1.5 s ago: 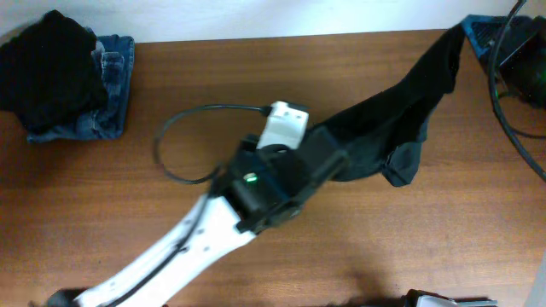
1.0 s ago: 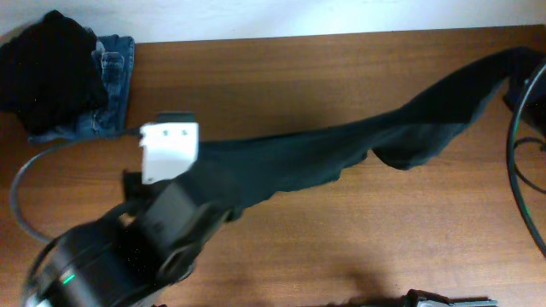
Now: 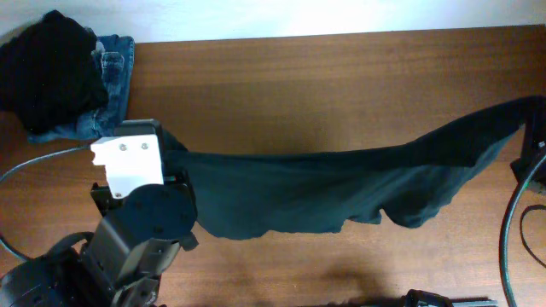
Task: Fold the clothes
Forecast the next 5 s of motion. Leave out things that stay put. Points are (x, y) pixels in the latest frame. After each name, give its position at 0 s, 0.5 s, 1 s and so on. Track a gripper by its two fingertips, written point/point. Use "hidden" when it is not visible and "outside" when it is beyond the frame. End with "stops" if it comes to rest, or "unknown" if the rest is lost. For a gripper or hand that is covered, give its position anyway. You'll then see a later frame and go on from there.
dark t-shirt: (338, 181) (336, 191) (335, 201) (331, 191) (319, 139) (305, 120) (296, 123) (291, 126) stops
robot's left gripper: (159, 151)/(159, 151) (151, 147)/(151, 147) (141, 153)/(141, 153) (152, 139)/(152, 139) (167, 101)/(167, 101) (176, 73)/(176, 73) (189, 64)/(189, 64) (177, 82)/(212, 70) (179, 112)/(216, 114) (202, 128)/(205, 129) (209, 137)/(209, 137)
robot's right gripper: (535, 95)/(535, 95) outside outside outside (511, 49)/(511, 49) (428, 26)/(428, 26) (391, 32)/(392, 32) (370, 35)/(407, 50) (363, 70)/(401, 81) (368, 118)/(377, 119) (352, 156)/(352, 156)

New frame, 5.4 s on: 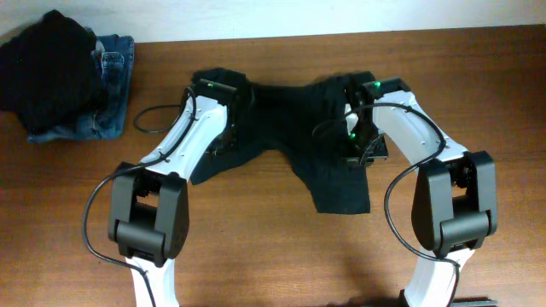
dark t-shirt: (289, 127) (289, 127) (289, 127) (288, 131) (288, 135) (288, 140) stops
robot's left gripper: (207, 152)/(207, 152) (194, 159)/(194, 159) (197, 164)/(197, 164) (197, 186)/(197, 186) (194, 207)/(194, 207) (195, 212)/(195, 212) (195, 212)/(195, 212) (207, 214)/(207, 214) stops
robot's right gripper: (351, 168)/(351, 168) (349, 176)/(349, 176) (349, 182)/(350, 182) (350, 184)/(350, 184) (384, 199)/(385, 200) (404, 205)/(405, 205) (403, 195)/(404, 196) (388, 178)/(390, 179) (369, 171)/(372, 172) (368, 187)/(368, 187) (368, 193)/(369, 193)

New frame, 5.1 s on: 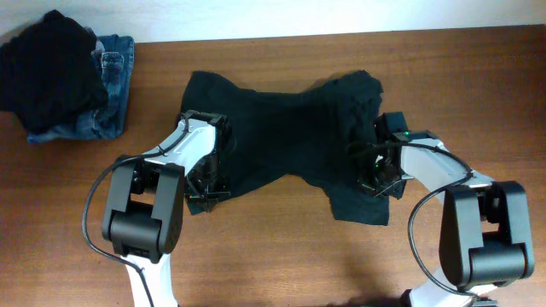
dark t-shirt: (288, 140) (298, 151) (310, 162) (312, 165) (312, 165) (316, 166) stops
robot's left gripper: (209, 211)/(209, 211) (204, 215)/(204, 215) (199, 223)/(199, 223) (202, 217)/(202, 217) (210, 170)/(212, 170) (209, 139)/(240, 134) (237, 128)/(274, 127) (246, 145)/(282, 146) stops
robot's right gripper: (369, 194)/(369, 194) (384, 210)/(384, 210) (397, 224)/(397, 224) (400, 228)/(400, 228) (400, 226)/(400, 227) (414, 213)/(414, 213) (400, 143)/(418, 158) (362, 93)/(389, 115) (366, 96)/(392, 119) (371, 99)/(398, 123) (374, 107)/(387, 118)

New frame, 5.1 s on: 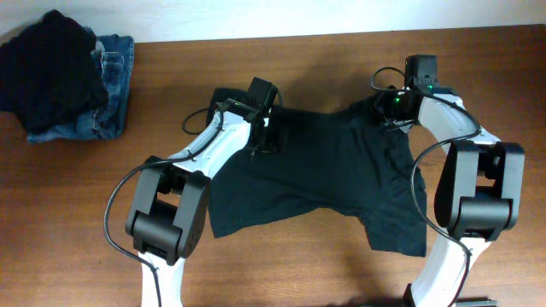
dark t-shirt: (317, 166) (317, 166) (318, 163) (318, 161) (318, 161) (318, 161) (318, 161) (318, 160) (318, 157) stops
robot's right gripper: (374, 107)/(387, 118) (380, 108)/(380, 108) (371, 72)/(371, 72) (359, 70)/(379, 84) (338, 101)/(345, 106) (336, 101)/(347, 107) (336, 98)/(346, 105) (335, 95)/(346, 102) (339, 98)/(340, 98) (339, 75)/(340, 76) (328, 82)/(349, 96)

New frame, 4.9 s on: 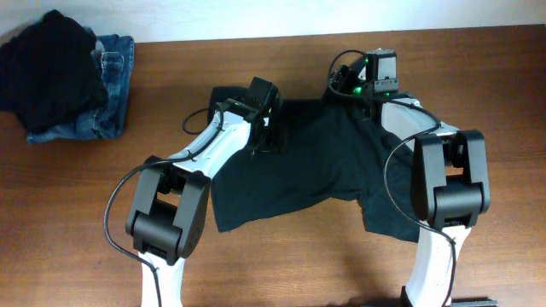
dark t-shirt: (317, 153) (317, 153) (317, 153) (317, 153) (317, 153) (317, 164) (316, 173) stops
robot's left gripper: (246, 143)/(282, 144) (248, 146)/(278, 146) (252, 164)/(268, 164) (245, 185)/(256, 185) (248, 189)/(248, 189) (240, 207)/(240, 207) (235, 218)/(235, 218) (232, 203)/(232, 203) (233, 157)/(242, 158) (248, 125)/(266, 125) (253, 122)/(272, 122)
robot's right gripper: (329, 78)/(351, 92) (360, 102)/(367, 108) (384, 119)/(389, 122) (388, 148)/(389, 148) (385, 168)/(385, 168) (387, 189)/(387, 189) (396, 208)/(397, 208) (397, 189)/(397, 189) (384, 124)/(391, 128) (338, 90)/(356, 101) (331, 107)/(337, 110)

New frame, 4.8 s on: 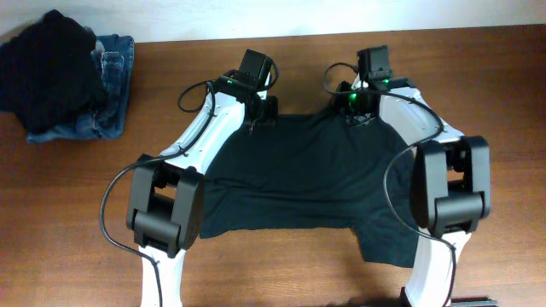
robot's left gripper: (254, 116)/(273, 116) (256, 137)/(273, 137) stops
robot's right gripper: (329, 104)/(341, 110) (330, 107)/(335, 110) (309, 111)/(311, 112) (311, 114)/(311, 114) (325, 115)/(325, 115) (318, 114)/(318, 114) (315, 123)/(315, 123) (312, 117)/(312, 117) (311, 111)/(313, 113) (308, 104)/(311, 105) (312, 96)/(321, 101)

